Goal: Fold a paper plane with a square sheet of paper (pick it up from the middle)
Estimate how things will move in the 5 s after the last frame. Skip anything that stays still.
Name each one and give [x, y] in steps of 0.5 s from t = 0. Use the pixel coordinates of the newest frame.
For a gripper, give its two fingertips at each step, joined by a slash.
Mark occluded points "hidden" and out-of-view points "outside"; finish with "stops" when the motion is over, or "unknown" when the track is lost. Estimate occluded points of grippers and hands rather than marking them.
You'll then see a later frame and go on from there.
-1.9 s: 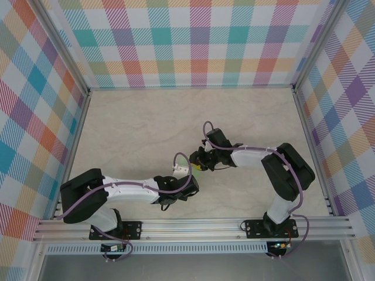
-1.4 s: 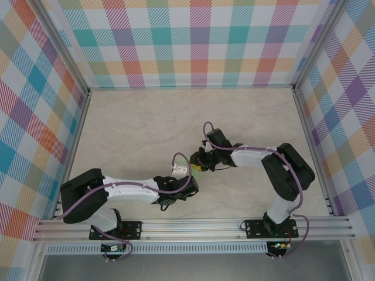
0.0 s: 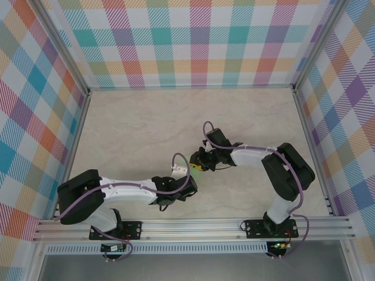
robot's right gripper: [189, 164]/[192, 166] [190, 163]/[194, 166] [202, 156]/[209, 161] [196, 168]/[201, 170] [183, 171]/[186, 173] [181, 171]/[183, 172] [181, 171]/[183, 173] [180, 172]/[182, 173] [181, 172]/[183, 173] stops

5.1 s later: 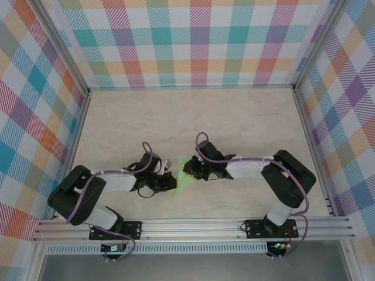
robot's left gripper: [177, 186]/[177, 186] [176, 185]/[176, 185] [175, 184]/[175, 184] [173, 184]/[173, 184] [174, 183]/[174, 183] [174, 183]/[174, 183] [174, 183]/[174, 183] [174, 183]/[174, 183] [173, 183]/[174, 183] [171, 187]/[172, 186] [169, 187]/[170, 187]
robot's right gripper: [184, 171]/[187, 172] [179, 170]/[181, 172] [178, 168]/[180, 169] [182, 167]/[184, 168] [186, 171]/[188, 172] [175, 166]/[177, 166] stops

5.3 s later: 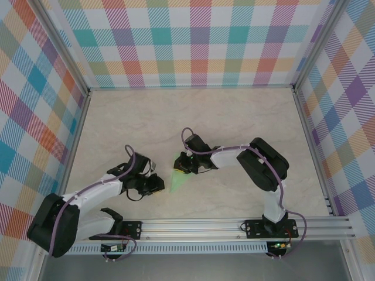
robot's left gripper: [161, 189]/[164, 188] [175, 177]/[177, 176] [179, 181]/[181, 179] [175, 186]/[178, 185] [172, 191]/[174, 190] [167, 190]/[170, 188] [176, 179]/[178, 178] [175, 181]/[175, 181] stops
robot's right gripper: [175, 168]/[177, 169] [175, 168]/[177, 169] [175, 168]/[177, 169] [175, 168]/[177, 169] [175, 168]/[177, 169] [175, 168]/[177, 169] [175, 168]/[176, 169] [176, 167]/[178, 168] [178, 161]/[179, 162] [179, 167]/[180, 167] [193, 149]/[194, 150]

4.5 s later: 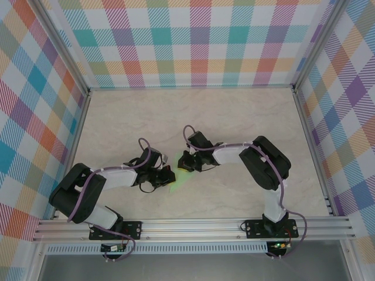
light green folded paper: [183, 169] [183, 169] [183, 169] [183, 169] [182, 169] [182, 169] [182, 169] [184, 172] [186, 176] stops
robot's left gripper: [175, 181]/[175, 181] [175, 181]/[175, 181] [175, 181]/[175, 181] [173, 181]/[173, 181] [173, 173]/[176, 172] [175, 183]/[178, 181] [165, 194]/[168, 192] [159, 190]/[164, 188] [165, 180]/[173, 177] [167, 182]/[175, 180] [169, 184]/[173, 182]
robot's right gripper: [179, 167]/[180, 167] [193, 149]/[194, 150] [184, 149]/[185, 150] [181, 163]/[182, 164] [181, 163]/[182, 164] [181, 163]/[182, 164] [182, 164]/[182, 164] [184, 166]/[185, 166] [186, 168]/[190, 168] [195, 173]/[202, 176] [192, 179]/[198, 183]

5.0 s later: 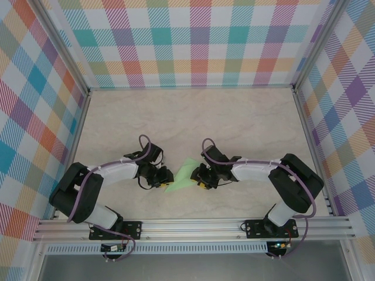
light green folded paper: [186, 176] [187, 176] [186, 175] [185, 174] [191, 168] [198, 160] [201, 162] [184, 172] [178, 174] stops
robot's left gripper: [169, 184]/[173, 182] [171, 187]/[174, 185] [170, 187]/[174, 186] [168, 186]/[172, 185] [168, 186]/[172, 185] [157, 178]/[162, 176] [139, 179]/[145, 176] [130, 183]/[138, 177] [132, 184]/[141, 178] [146, 184]/[156, 178] [148, 184]/[157, 178]
robot's right gripper: [192, 179]/[198, 183] [193, 177]/[198, 181] [191, 173]/[196, 177] [186, 169]/[192, 174] [182, 169]/[186, 172] [187, 151]/[188, 152] [201, 153]/[204, 152] [174, 170]/[183, 167] [161, 162]/[178, 160] [182, 167]/[187, 168] [175, 166]/[179, 167]

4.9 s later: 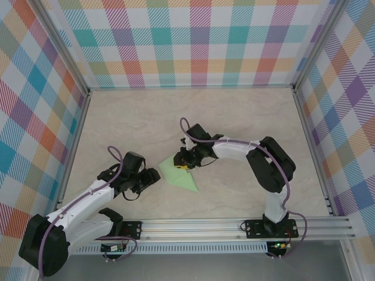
light green folded paper: [178, 173] [181, 173] [184, 172] [182, 172] [182, 172] [184, 172] stops
robot's left gripper: [148, 184]/[157, 178] [149, 185]/[158, 179] [152, 184]/[162, 177] [154, 185]/[164, 178] [157, 183]/[168, 175] [163, 177]/[173, 170] [168, 174]/[177, 167] [172, 173]/[179, 166] [175, 170]/[179, 166] [177, 167]/[177, 167] [178, 165]/[178, 165]
robot's right gripper: [174, 165]/[178, 167] [183, 169]/[187, 171] [185, 159]/[192, 162] [191, 167]/[194, 169] [186, 176]/[189, 177] [190, 177]/[192, 178] [190, 177]/[192, 178] [190, 176]/[193, 177] [190, 176]/[193, 177] [195, 170]/[203, 172] [183, 188]/[192, 180]

